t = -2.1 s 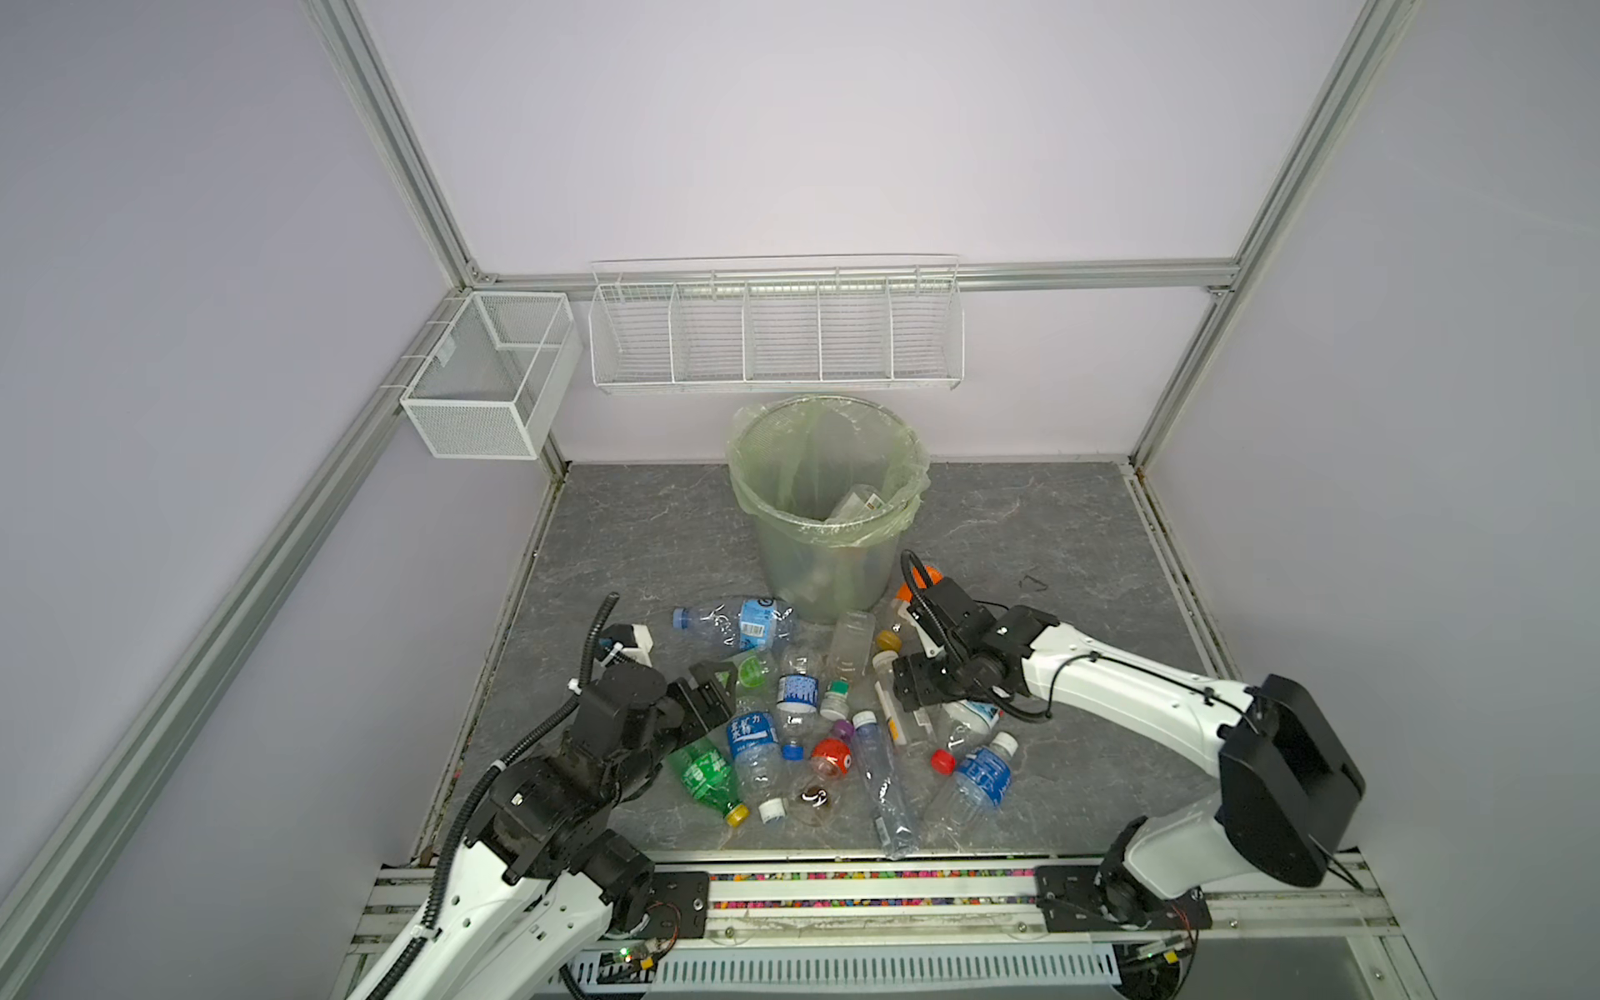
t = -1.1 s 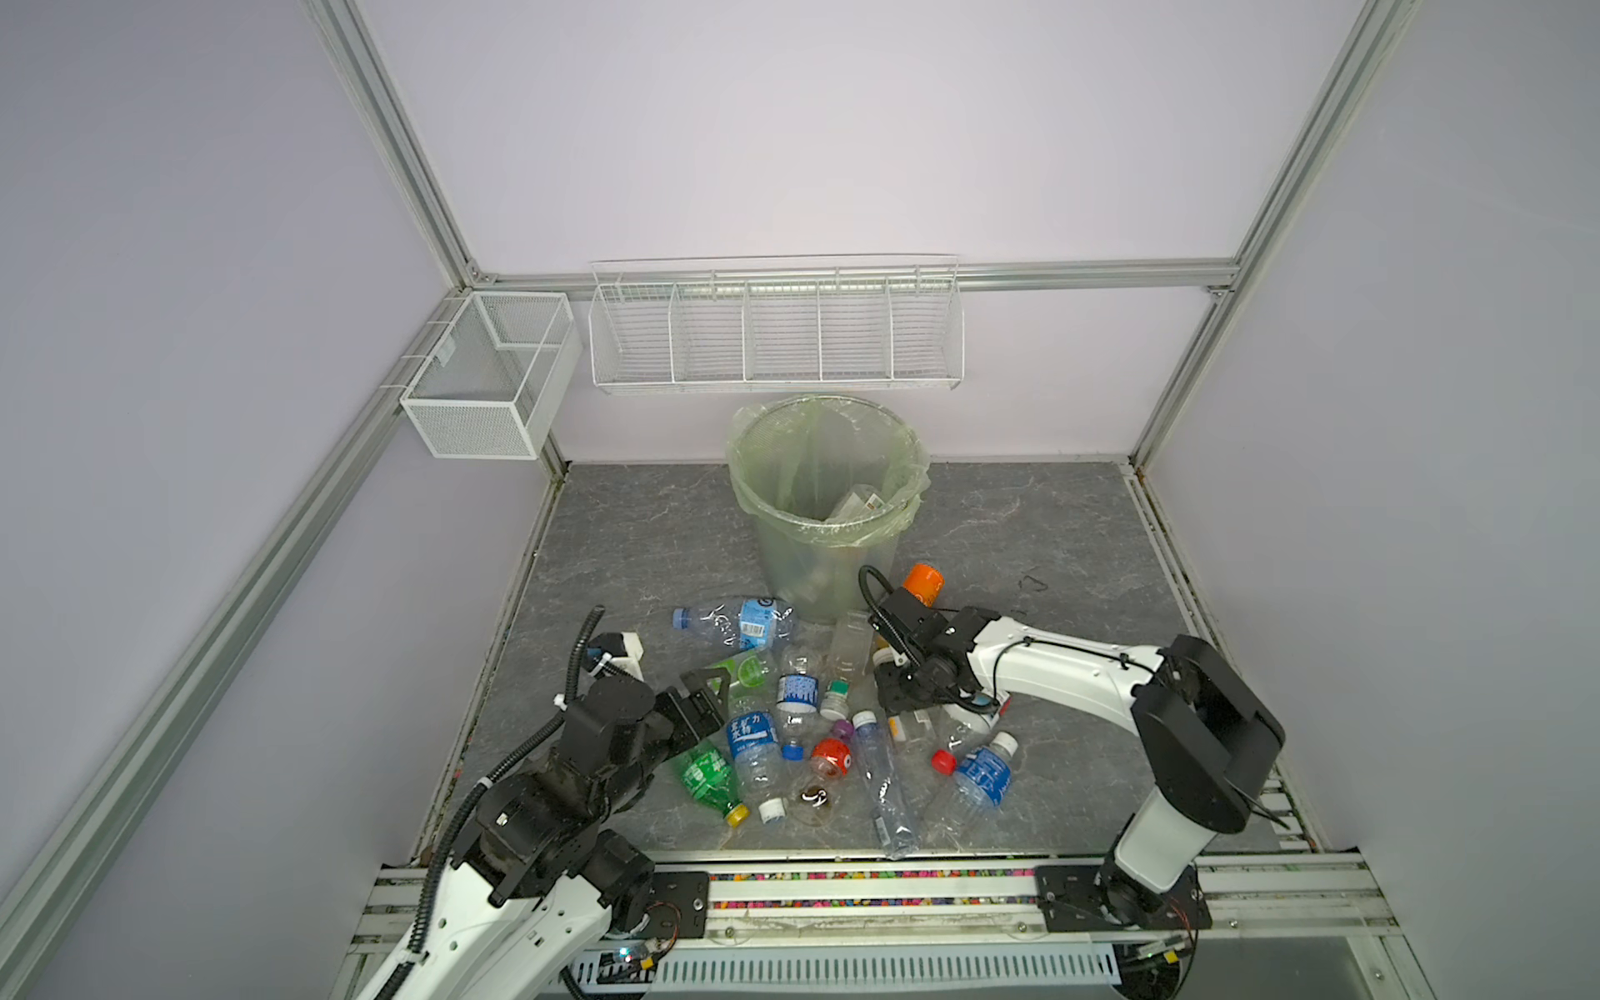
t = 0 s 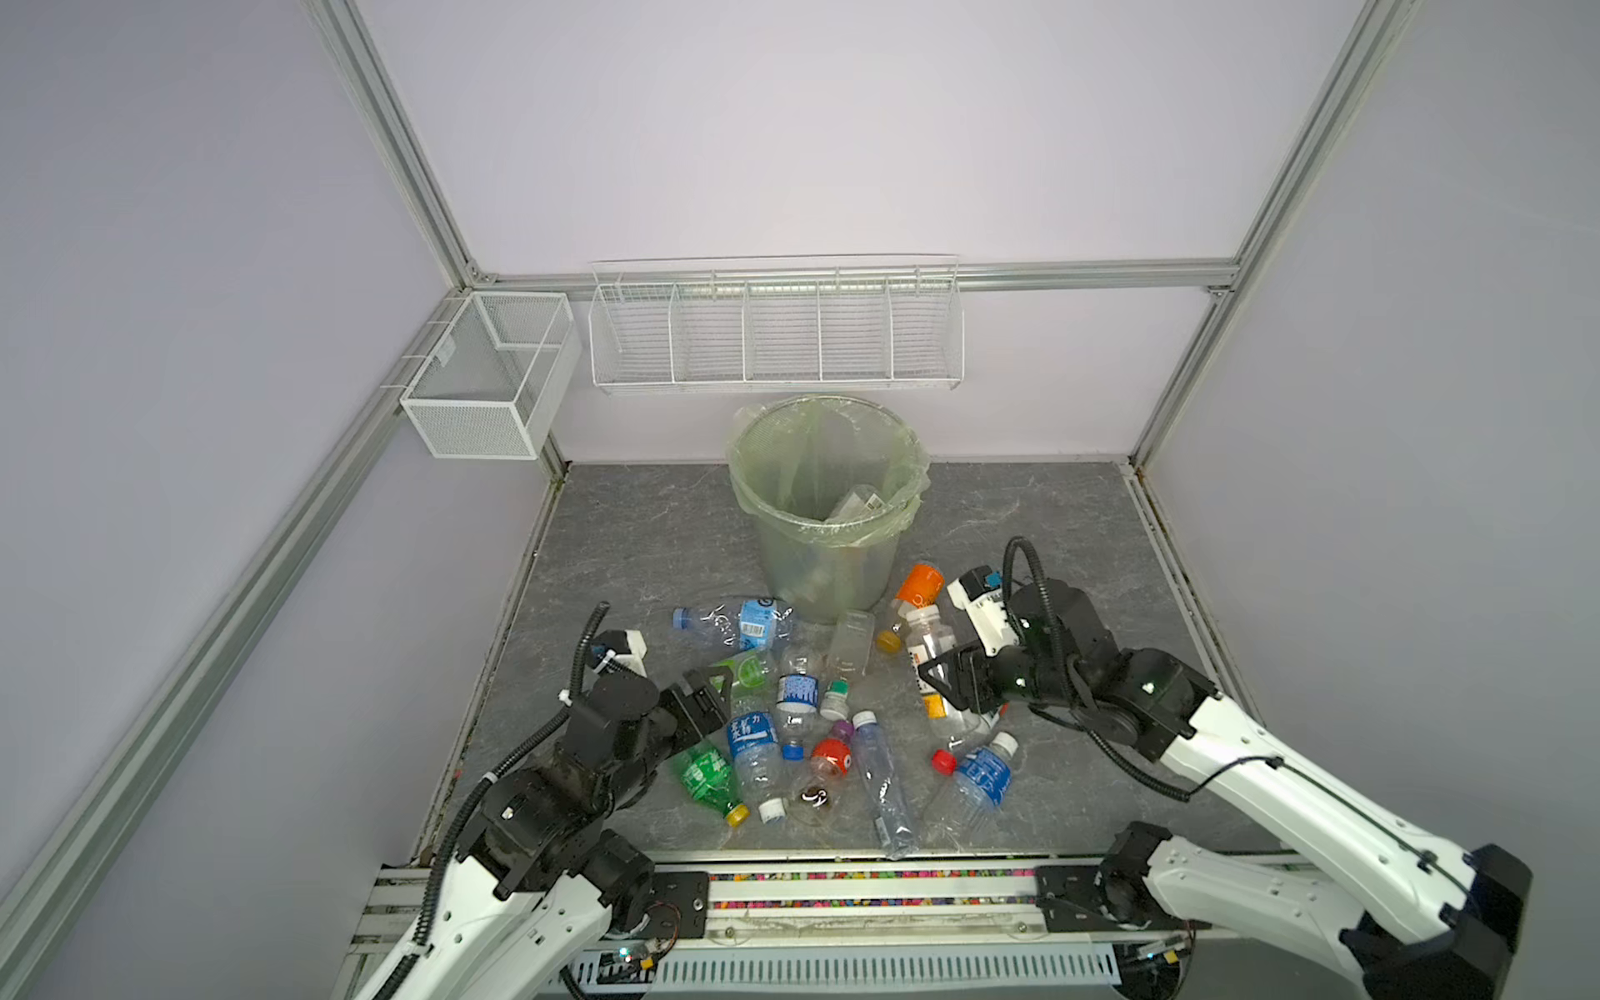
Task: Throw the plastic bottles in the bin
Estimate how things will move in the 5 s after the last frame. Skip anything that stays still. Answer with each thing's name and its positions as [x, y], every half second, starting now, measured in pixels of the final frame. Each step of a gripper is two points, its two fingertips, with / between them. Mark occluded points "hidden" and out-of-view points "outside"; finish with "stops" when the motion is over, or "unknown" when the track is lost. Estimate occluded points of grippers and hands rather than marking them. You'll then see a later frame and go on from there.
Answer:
clear bottle with yellow and white label: [935, 665] [923, 671] [914, 667] [908, 635] [895, 572] [892, 506] [880, 453] [860, 426] [838, 435] [811, 490] [805, 514]
left gripper: [723, 670]/[730, 715] [738, 664]/[740, 711] [750, 661]/[744, 712] [755, 660]/[745, 715] [753, 660]/[743, 715] [751, 661]/[741, 715] [750, 664]/[740, 717] [750, 666]/[738, 719] [752, 669]/[737, 723] [748, 673]/[733, 727] [742, 678]/[728, 729]
right gripper: [917, 670]/[952, 657] [908, 676]/[945, 661] [899, 672]/[937, 657] [895, 640]/[932, 625] [878, 571]/[918, 558] [871, 505]/[914, 492] [856, 453]/[899, 442] [836, 424]/[878, 414] [813, 432]/[855, 424] [811, 435]/[852, 429] [829, 475]/[868, 469]

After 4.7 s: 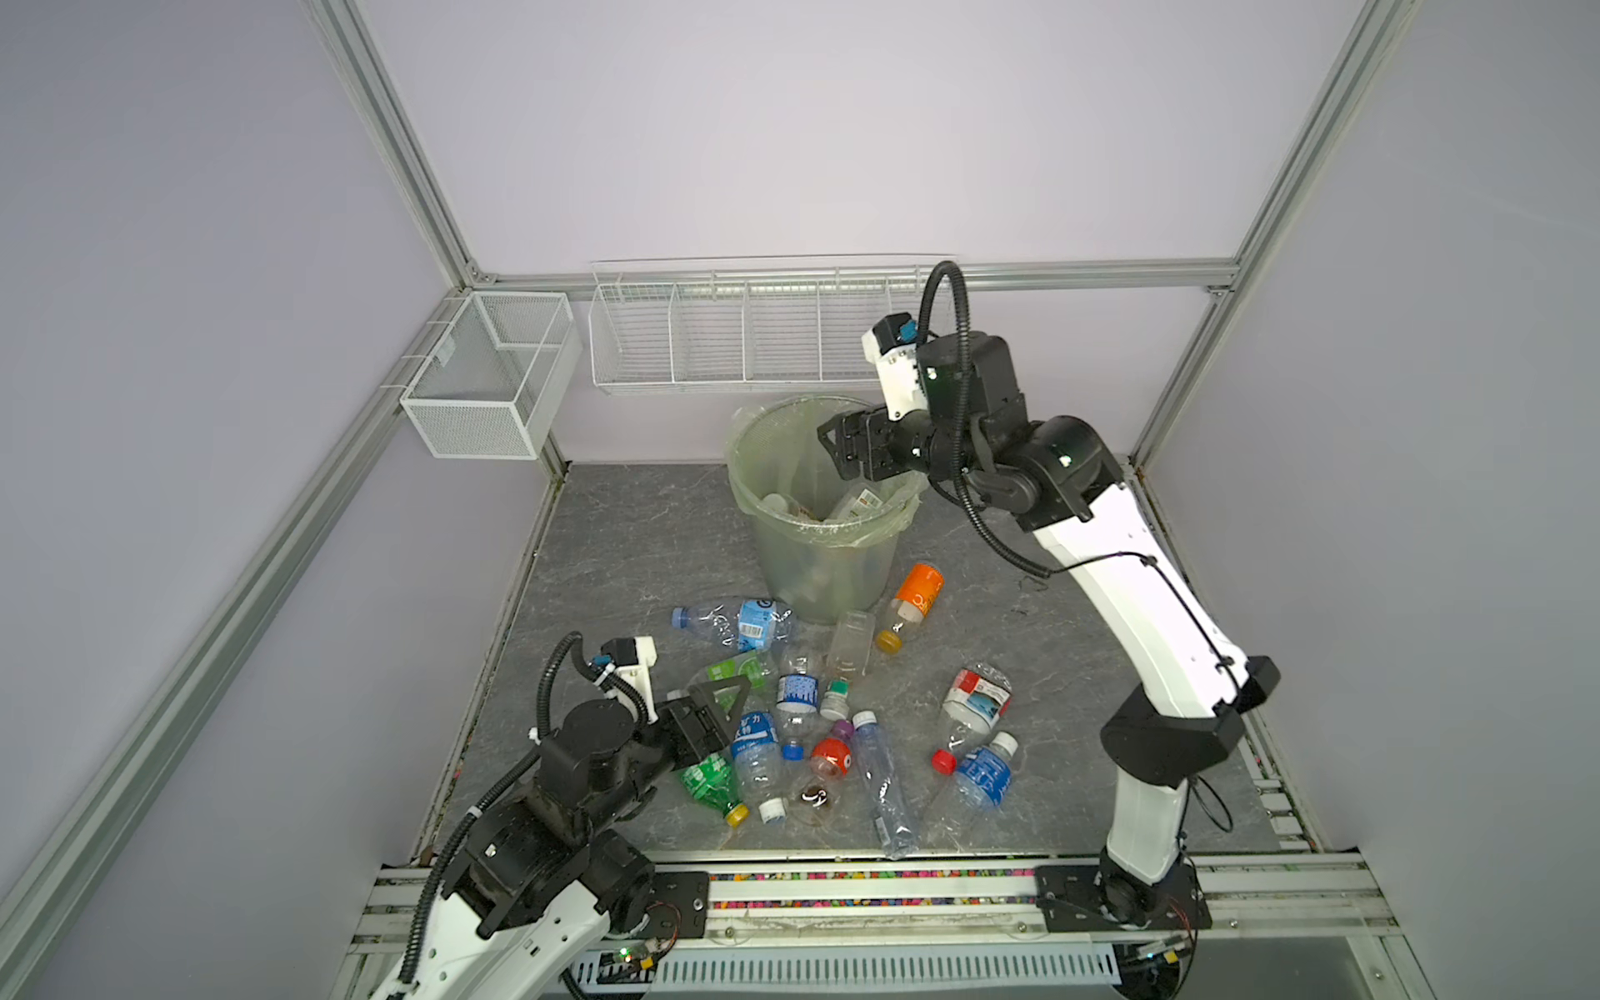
left gripper: [745, 675]/[730, 727] [740, 680]/[728, 730] [730, 686]/[731, 730] [719, 691]/[734, 730] [691, 745]/[725, 744] [683, 773]/[723, 753] stops
right gripper: [817, 430]/[857, 425] [837, 505]/[875, 497] [892, 581]/[922, 592] [947, 657]/[968, 686] [950, 674]/[970, 709] [944, 673]/[965, 708] [945, 667]/[965, 705] stops

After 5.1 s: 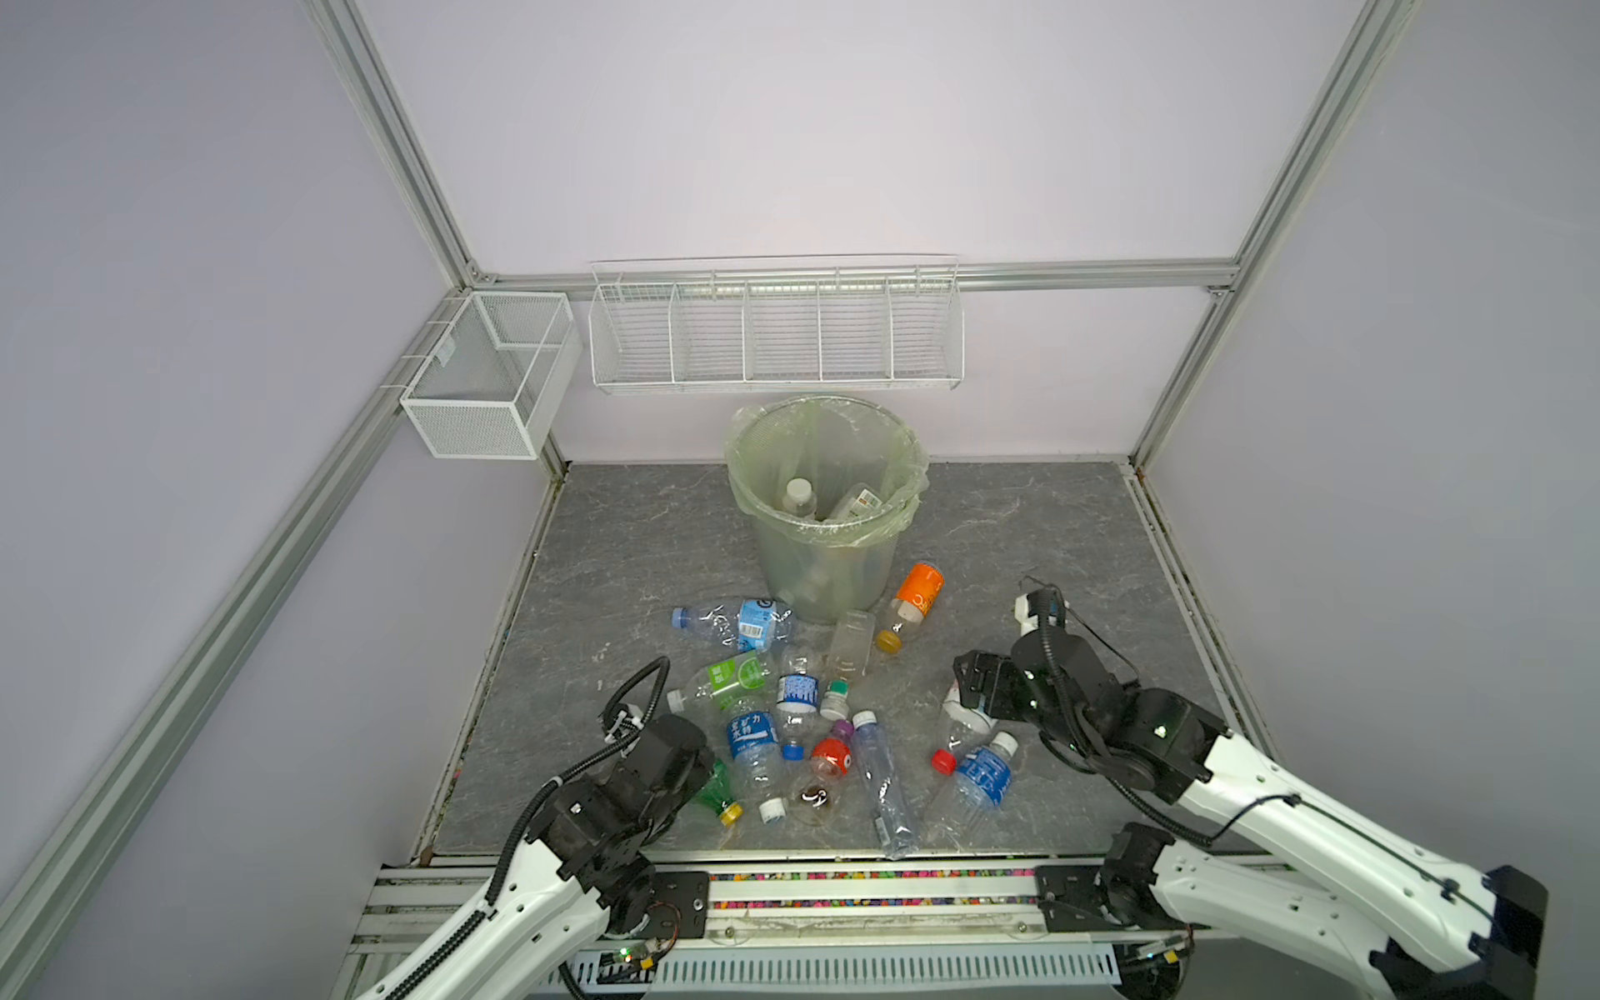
green bottle with yellow cap: [703, 772] [697, 755] [693, 736] [688, 716] [688, 699] [684, 675] [689, 652] [688, 629] [686, 607] [681, 582] [673, 556]
left gripper: [680, 777]/[717, 757] [675, 760]/[710, 743] [670, 744]/[708, 726] [665, 724]/[703, 704] [665, 706]/[703, 684] [661, 683]/[701, 657] [664, 660]/[704, 632] [663, 639]/[704, 610] [661, 618]/[703, 589] [656, 595]/[699, 564] [650, 570]/[694, 537]
right gripper: [955, 662]/[972, 702] [960, 667]/[977, 705] [965, 667]/[982, 705] [970, 667]/[985, 705] [972, 667]/[987, 705] [976, 669]/[989, 709] [981, 674]/[994, 714] stops

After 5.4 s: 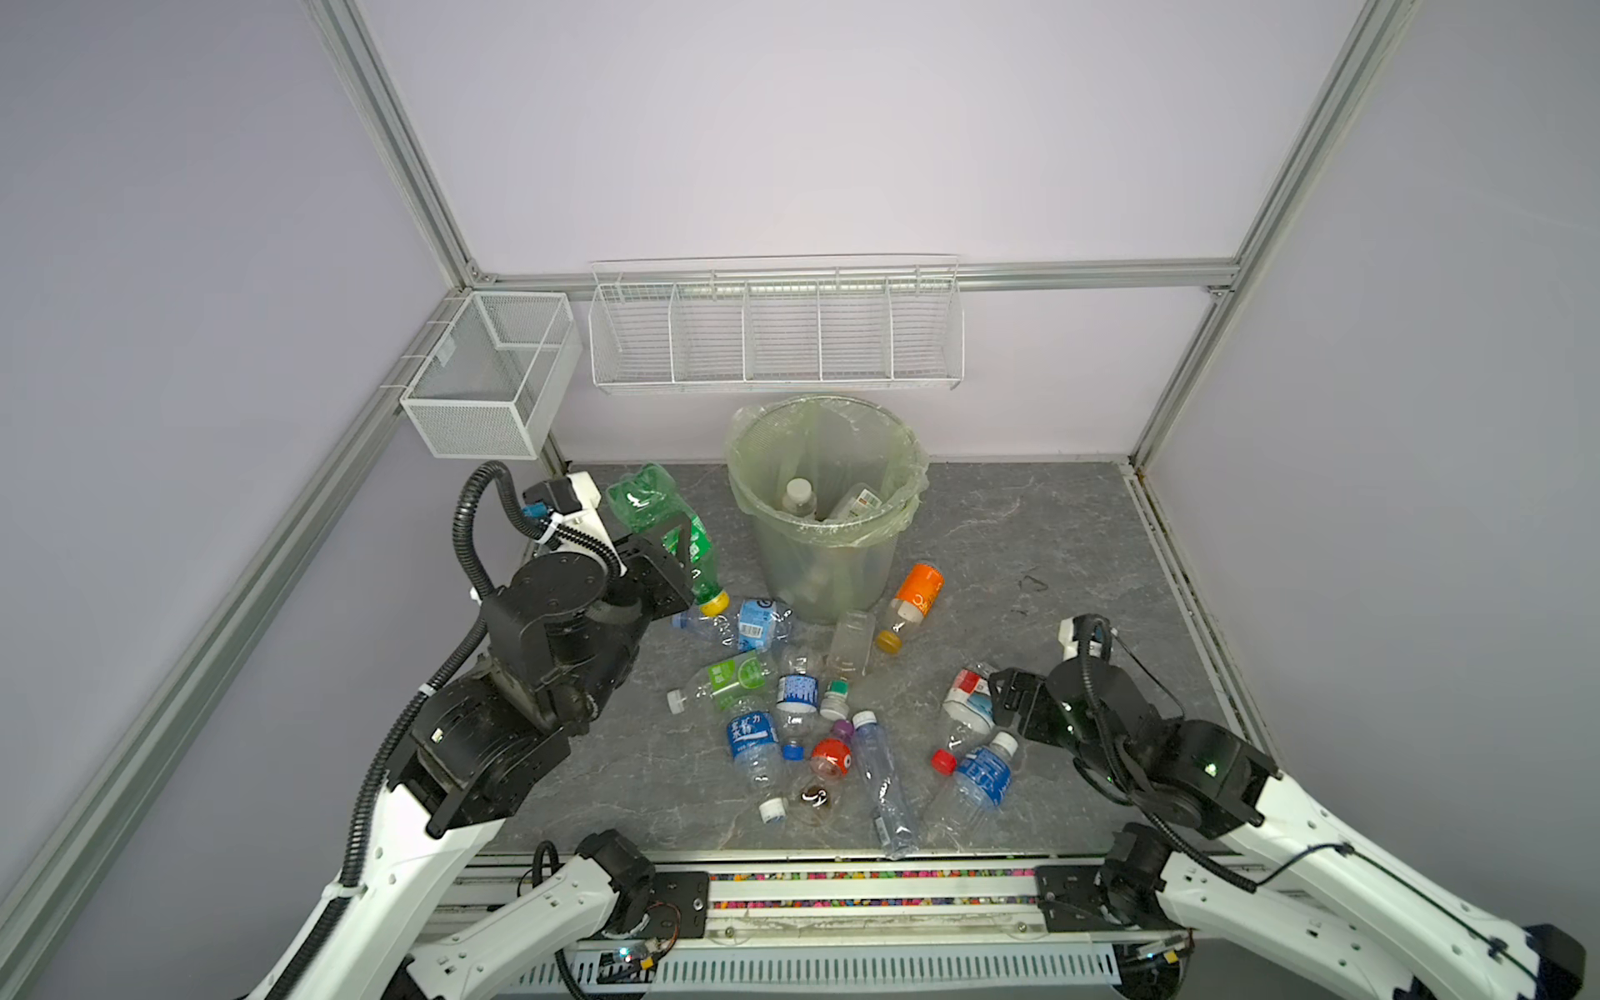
green bottle with yellow cap: [668, 535] [672, 435] [708, 370] [710, 310] [736, 310] [769, 310] [801, 331] [819, 435] [830, 497] stops
left gripper: [645, 550]/[690, 515] [649, 454]/[696, 415] [685, 385]/[737, 352] [685, 332]/[743, 295] [711, 332]/[767, 299] [745, 331]/[797, 305] [782, 332]/[824, 321] [815, 343]/[834, 377] [822, 372]/[825, 435] [785, 444]/[785, 509] [754, 518]/[760, 573]
right gripper: [990, 677]/[1000, 720] [1005, 682]/[1015, 724] [1010, 687]/[1020, 730] [1012, 687]/[1023, 730] [1014, 687]/[1024, 730] [1014, 687]/[1024, 731] [1014, 688]/[1024, 733] [1021, 691]/[1029, 736] [1023, 692]/[1031, 736] [1012, 692]/[1020, 735] [1002, 692]/[1010, 735]

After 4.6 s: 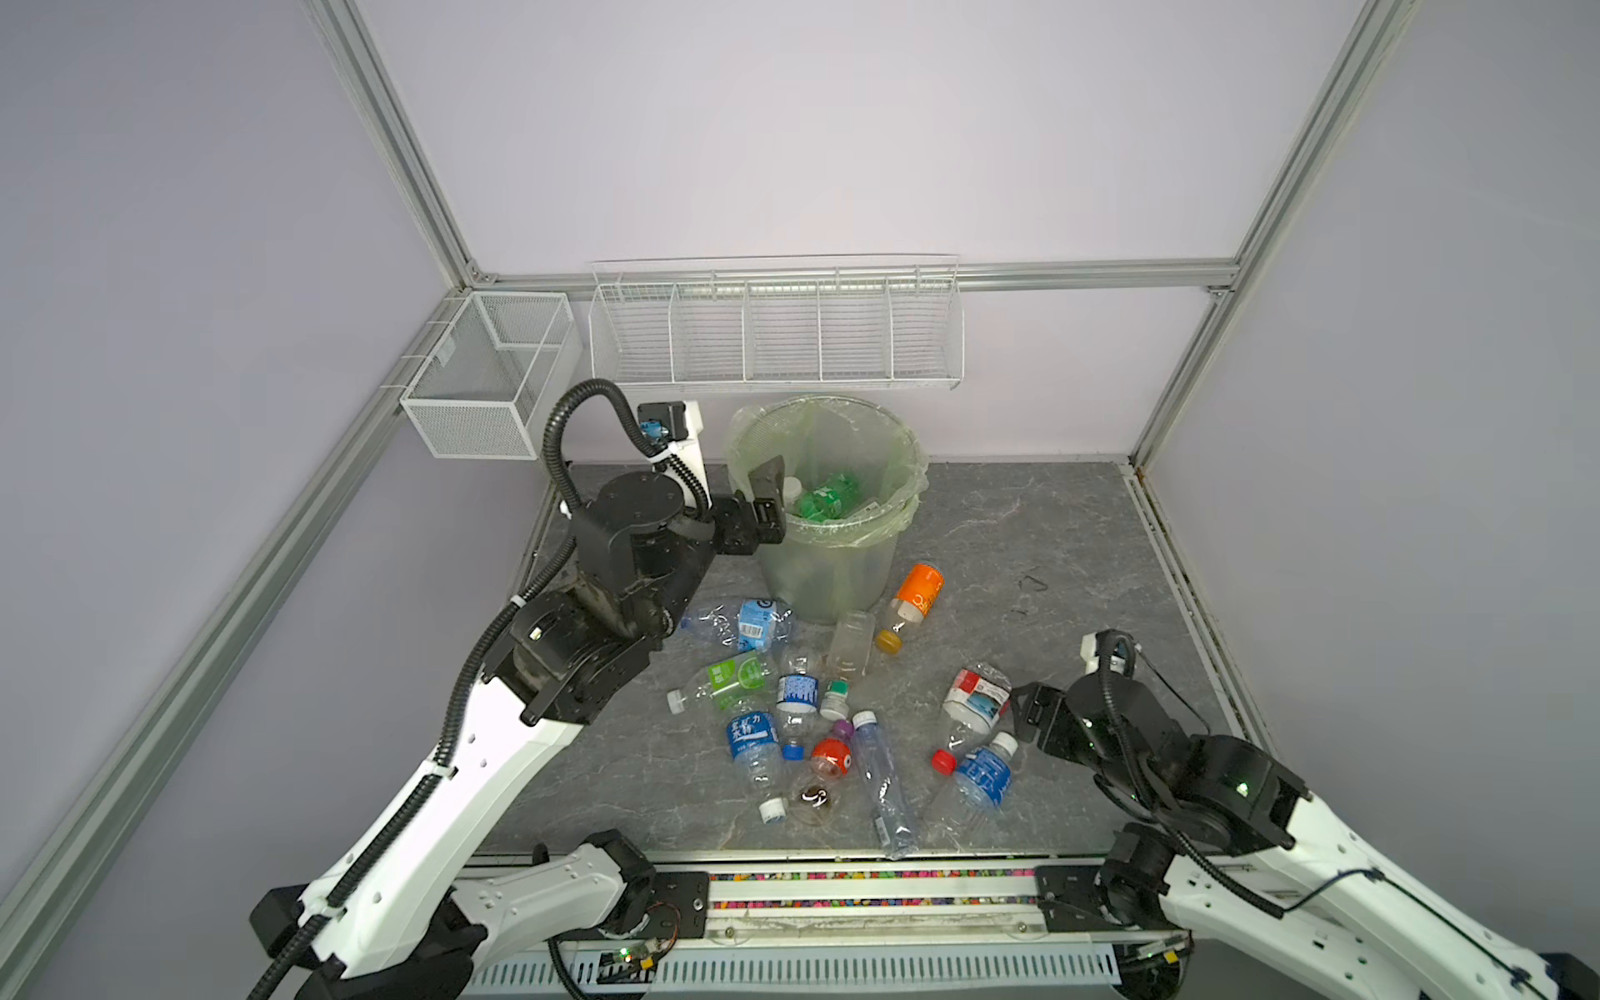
clear bottle with blue label and white cap: [972, 787] [972, 787] [972, 790] [972, 792] [971, 792] [970, 792] [968, 794] [971, 795] [976, 795] [981, 783] [993, 755]
left gripper: [777, 460]/[777, 525] [748, 532]/[755, 585] [730, 562]/[743, 612] [725, 589]/[736, 642] [723, 605]/[732, 660] [723, 609]/[732, 664] [718, 618]/[729, 673] [715, 623]/[725, 679] stops
right gripper: [1010, 692]/[1017, 735] [1000, 692]/[1008, 735] [992, 692]/[1000, 737] [978, 708]/[997, 748] [967, 726]/[995, 762] [961, 736]/[995, 771] [956, 751]/[993, 782] [955, 762]/[994, 788] [955, 771]/[997, 791] [958, 763]/[1001, 779] [970, 737]/[1013, 750]

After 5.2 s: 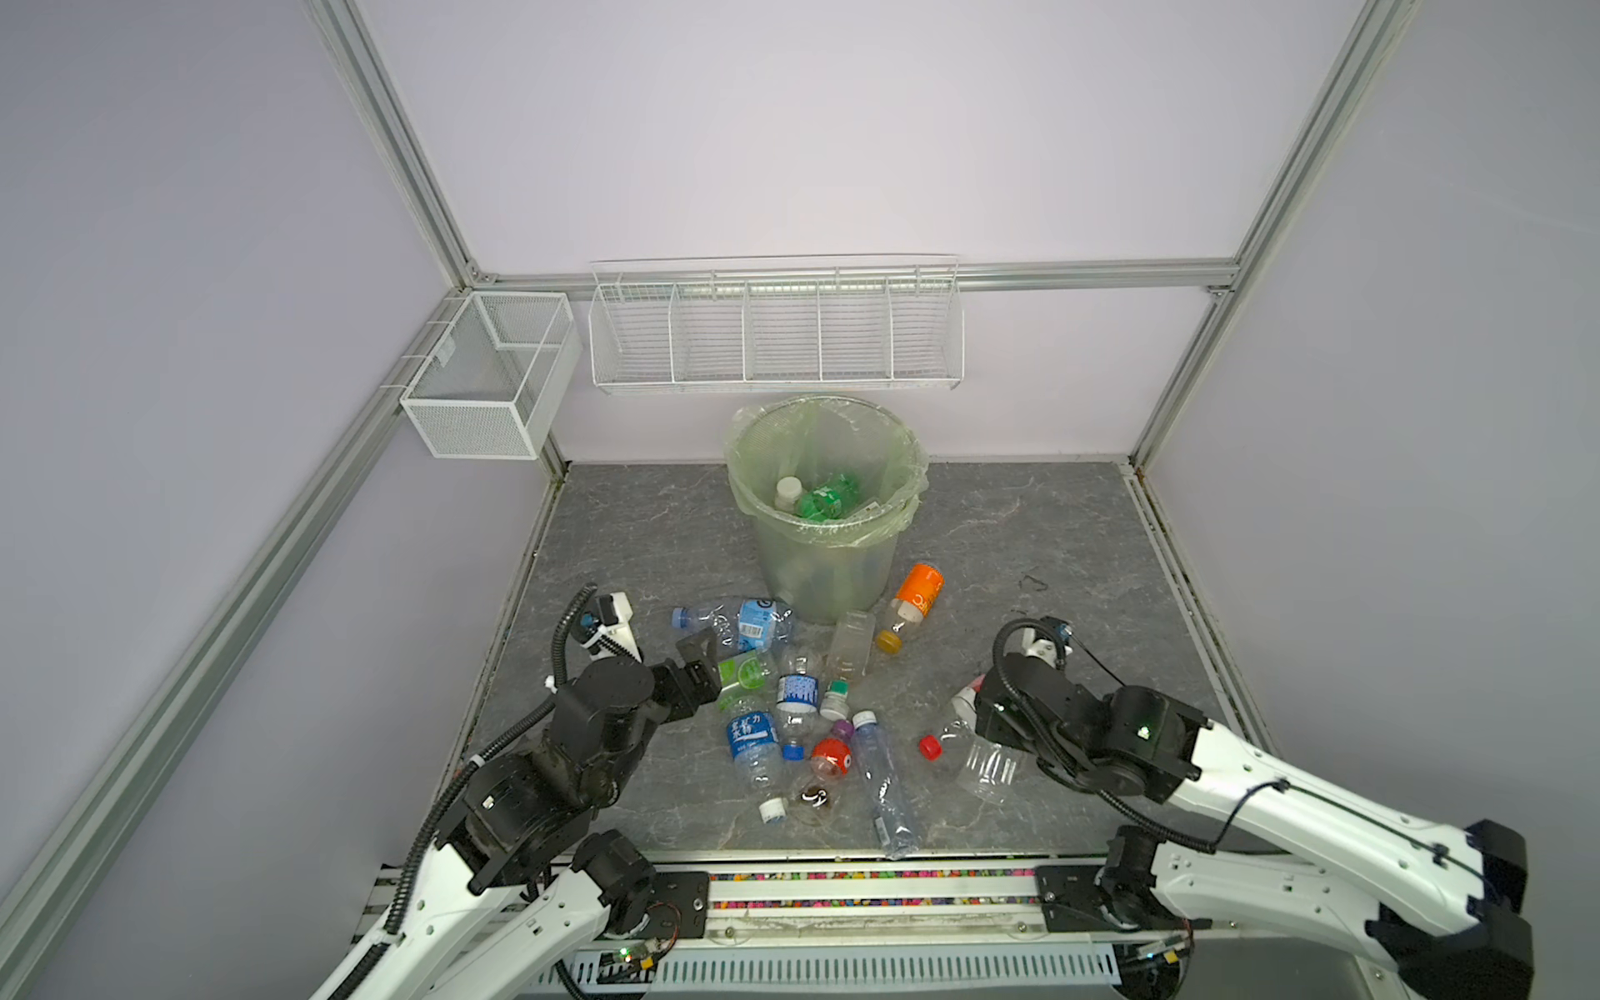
clear bottle with blue label and white cap: [1000, 743] [1023, 734] [1032, 732] [1037, 727] [1027, 650] [1017, 572] [1004, 507] [983, 464] [933, 419] [854, 439] [840, 495]
left gripper: [705, 630]/[717, 685] [705, 630]/[717, 685] [705, 630]/[717, 685] [705, 630]/[717, 685] [704, 636]/[715, 691] [703, 642]/[712, 697] stops
right gripper: [977, 725]/[1020, 737] [1001, 717]/[1046, 729] [1008, 715]/[1054, 727] [1012, 707]/[1060, 720] [996, 623]/[1051, 637] [980, 537]/[1043, 555] [962, 476]/[1032, 497] [942, 431]/[1011, 453] [894, 383]/[957, 403] [843, 388]/[887, 395] [885, 392]/[928, 395]

